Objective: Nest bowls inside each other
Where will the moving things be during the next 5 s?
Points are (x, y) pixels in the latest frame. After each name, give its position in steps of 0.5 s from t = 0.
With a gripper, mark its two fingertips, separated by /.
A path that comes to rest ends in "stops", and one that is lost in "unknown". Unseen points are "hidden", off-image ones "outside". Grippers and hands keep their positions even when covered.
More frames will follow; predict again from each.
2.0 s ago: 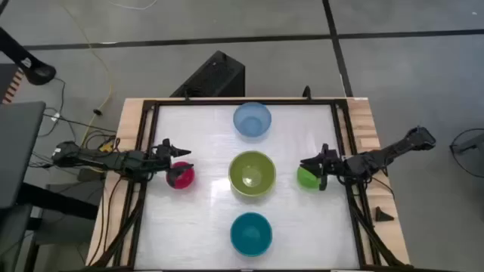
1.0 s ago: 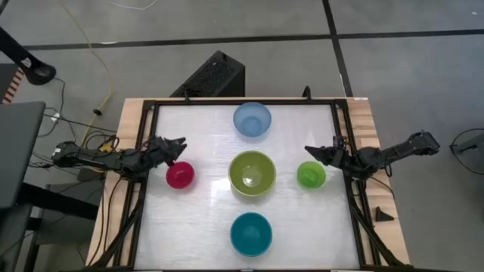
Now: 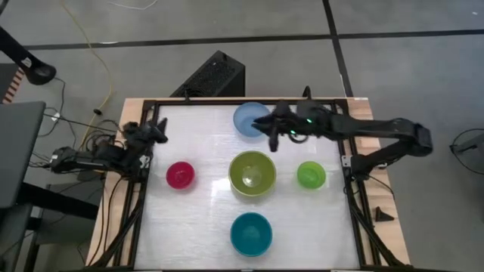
translucent blue bowl: (252, 119) (252, 119) (251, 120) (244, 121) (238, 122) (241, 136) (246, 154) (251, 168) (249, 181) stops
large olive green bowl: (252, 174) (252, 174) (252, 174) (252, 174) (252, 174) (252, 174) (252, 174) (252, 174) (249, 183) stops
robot's left gripper: (165, 118)/(155, 119) (177, 114)/(176, 123) (181, 106)/(182, 117) (183, 107)/(183, 117) (183, 108)/(183, 118) (184, 108)/(184, 118) (183, 108)/(184, 117) (184, 109)/(184, 118) (185, 111)/(185, 120) stops
robot's right gripper: (252, 123)/(254, 119) (241, 137)/(245, 128) (246, 138)/(249, 131) (244, 132)/(244, 132) (236, 130)/(236, 129) (243, 166)/(243, 166) (249, 188)/(249, 188) (247, 190)/(248, 182) (247, 182)/(251, 168) (261, 211)/(265, 199) (263, 224)/(268, 215)

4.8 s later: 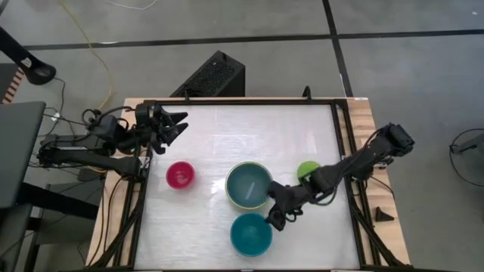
teal bowl: (251, 234) (251, 234) (253, 247) (252, 222) (252, 196) (250, 186) stops
small lime green bowl: (311, 175) (311, 175) (311, 175) (311, 175) (311, 175) (311, 175) (311, 175) (311, 175) (311, 175) (304, 175) (283, 169)
robot's left gripper: (187, 114)/(187, 123) (187, 114)/(186, 122) (188, 115)/(187, 122) (191, 115)/(190, 123) (192, 116)/(191, 123) (192, 116)/(191, 123) (195, 133)/(197, 140) stops
robot's right gripper: (265, 222)/(271, 212) (260, 230)/(266, 222) (260, 231)/(260, 230) (254, 185)/(254, 184) (260, 169)/(260, 168) (253, 174)/(256, 166) (268, 166)/(275, 155) (296, 183)/(303, 173) (300, 190)/(307, 180) (297, 184)/(297, 184) (282, 174)/(282, 174)

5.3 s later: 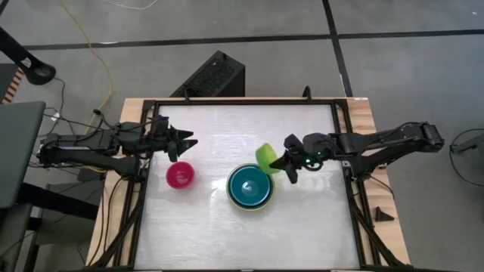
small lime green bowl: (268, 159) (262, 168) (255, 178) (251, 183) stops
small pink bowl: (180, 175) (180, 175) (180, 175) (180, 175) (180, 175) (185, 175) (201, 173) (229, 169) (246, 175) (250, 180) (250, 183)
robot's left gripper: (193, 133)/(197, 140) (193, 133)/(197, 139) (193, 133)/(197, 139) (193, 136)/(197, 143) (187, 173)/(191, 182) (185, 180)/(191, 190) (214, 192)/(214, 192) (234, 181)/(234, 181) (249, 188)/(249, 188) (252, 193)/(252, 194) (258, 185)/(261, 198)
robot's right gripper: (270, 165)/(270, 165) (258, 184)/(258, 184) (251, 198)/(251, 198) (247, 202)/(249, 189) (259, 154)/(266, 141) (283, 131)/(292, 121) (282, 135)/(291, 124) (294, 127)/(304, 117) (313, 119)/(322, 111) (313, 127)/(322, 119) (313, 135)/(321, 126)

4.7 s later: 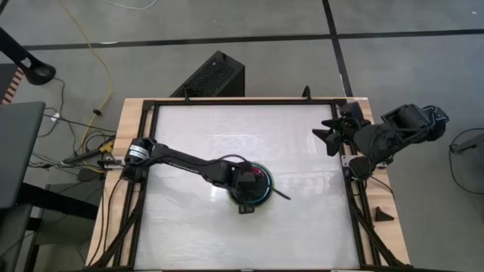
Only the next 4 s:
robot's left gripper: (254, 188)/(255, 194) (259, 170)/(262, 185) (211, 122)/(215, 137) (175, 124)/(178, 134) (175, 127)/(178, 136) (175, 126)/(178, 135) (176, 129)/(179, 138) (169, 129)/(172, 137) (162, 131)/(165, 139)
robot's right gripper: (313, 131)/(321, 123) (316, 137)/(323, 127) (342, 130)/(344, 118) (334, 150)/(334, 139) (323, 161)/(325, 152) (302, 164)/(309, 156) (308, 148)/(315, 139) (313, 144)/(313, 137) (304, 147)/(304, 140)

